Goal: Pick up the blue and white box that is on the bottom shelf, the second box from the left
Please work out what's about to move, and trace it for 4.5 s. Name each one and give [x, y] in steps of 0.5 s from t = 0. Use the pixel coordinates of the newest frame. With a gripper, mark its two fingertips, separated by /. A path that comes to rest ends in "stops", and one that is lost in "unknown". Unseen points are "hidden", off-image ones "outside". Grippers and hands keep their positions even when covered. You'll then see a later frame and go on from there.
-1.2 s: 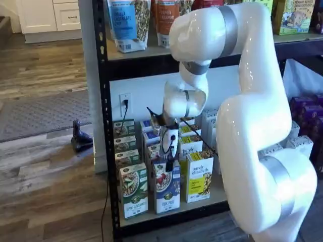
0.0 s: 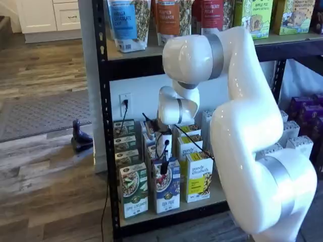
robot gripper: [164, 174]/[161, 164] [166, 176]/[163, 166] [167, 180]/[164, 169] [168, 183]/[165, 173] [168, 184]/[165, 175] [168, 185]/[166, 178] [168, 185]/[166, 178] [169, 185]/[167, 178] [169, 186]/[167, 178] [173, 184]/[171, 177]

